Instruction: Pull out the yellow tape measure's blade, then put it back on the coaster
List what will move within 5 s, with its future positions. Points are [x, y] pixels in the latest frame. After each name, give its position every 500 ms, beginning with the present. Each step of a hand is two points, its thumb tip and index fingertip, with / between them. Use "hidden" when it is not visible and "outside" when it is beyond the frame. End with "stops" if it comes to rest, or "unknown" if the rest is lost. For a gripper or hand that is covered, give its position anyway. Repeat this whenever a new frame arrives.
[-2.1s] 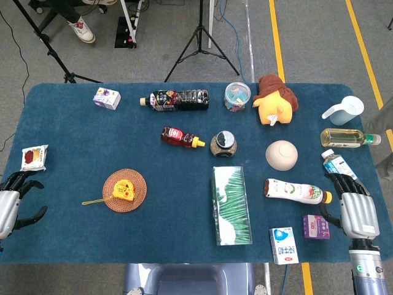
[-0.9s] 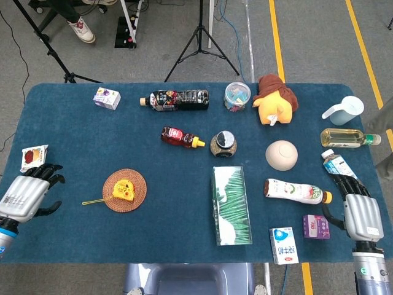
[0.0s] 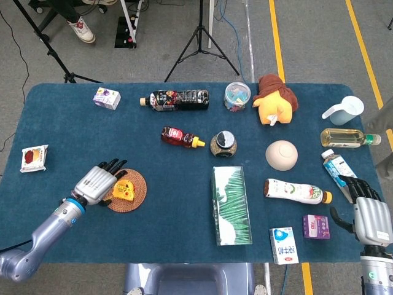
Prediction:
yellow tape measure: [123, 190] [123, 190] [123, 190] [125, 189] [127, 182] [137, 173] [151, 169] [172, 168] [191, 169] [202, 169] [211, 168]
left robot hand: [111, 201]/[127, 172] [117, 200]/[132, 173] [122, 200]/[136, 176] [124, 199]/[134, 178] [125, 192]/[136, 171] [133, 183]/[147, 163] [147, 178]/[161, 157] [167, 177]/[182, 155] [186, 179]/[201, 157] [198, 179]/[211, 157] [207, 178]/[219, 156]
right robot hand: [332, 208]/[339, 176] [335, 208]/[343, 177] [338, 209]/[346, 177] [339, 208]/[348, 176] [327, 206]/[333, 173] [294, 208]/[299, 171] [269, 206]/[276, 167] [252, 201]/[264, 160] [246, 191]/[264, 152] [242, 187]/[262, 148] [237, 187]/[255, 147]

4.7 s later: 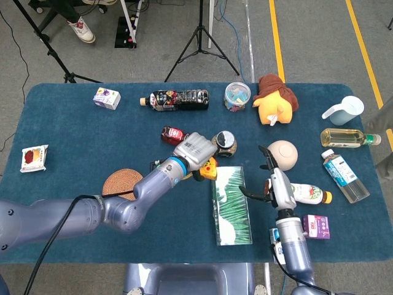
yellow tape measure: [206, 168] [215, 167] [222, 170] [220, 171] [223, 173] [223, 173] [219, 172] [215, 170] [212, 168] stops
left robot hand: [202, 179]/[214, 157] [210, 178]/[222, 156] [216, 181]/[228, 158] [214, 183]/[228, 160] [217, 184]/[230, 161] [217, 185]/[230, 162] [211, 184]/[225, 160] [208, 182]/[222, 159] [205, 180]/[219, 157] stops
right robot hand: [240, 187]/[259, 147] [235, 187]/[253, 146] [227, 187]/[245, 147] [226, 186]/[244, 146] [225, 186]/[243, 146] [226, 184]/[244, 145] [228, 181]/[246, 145] [235, 176]/[244, 148] [239, 172]/[240, 154] [242, 171]/[239, 166] [244, 171]/[240, 168]

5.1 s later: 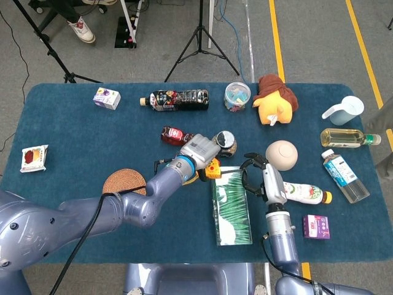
yellow tape measure: [211, 168] [196, 166] [177, 162] [158, 159] [145, 157] [143, 157] [149, 156] [159, 156] [165, 156] [162, 156] [149, 158]
left robot hand: [204, 180]/[218, 157] [190, 178]/[202, 155] [171, 174]/[183, 151] [154, 171]/[164, 147] [140, 169]/[151, 145] [138, 169]/[148, 145] [144, 168]/[155, 144] [154, 168]/[165, 144] [160, 168]/[171, 144] [157, 168]/[169, 144] [145, 170]/[155, 147]
right robot hand: [244, 171]/[240, 168] [253, 168]/[249, 166] [260, 166]/[256, 164] [269, 165]/[265, 162] [276, 164]/[272, 161] [280, 163]/[276, 160] [275, 162]/[271, 159] [259, 162]/[256, 159] [242, 168]/[246, 147] [242, 177]/[251, 137] [255, 182]/[261, 137]

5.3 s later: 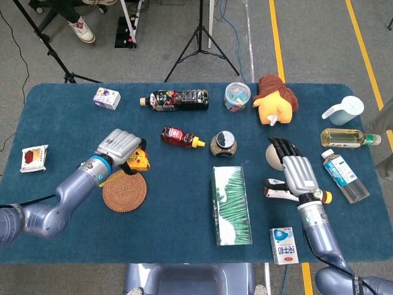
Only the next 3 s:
yellow tape measure: [138, 160] [117, 174] [112, 188] [117, 188] [120, 185] stops
left robot hand: [134, 173]/[144, 149] [115, 188]/[123, 163] [110, 201]/[116, 178] [114, 200]/[120, 174] [110, 191]/[117, 159] [86, 185]/[86, 153] [52, 193]/[44, 164]
right robot hand: [265, 184]/[269, 138] [267, 185]/[272, 145] [269, 187]/[275, 147] [271, 187]/[278, 146] [275, 186]/[282, 145] [285, 187]/[293, 148] [300, 193]/[308, 155]

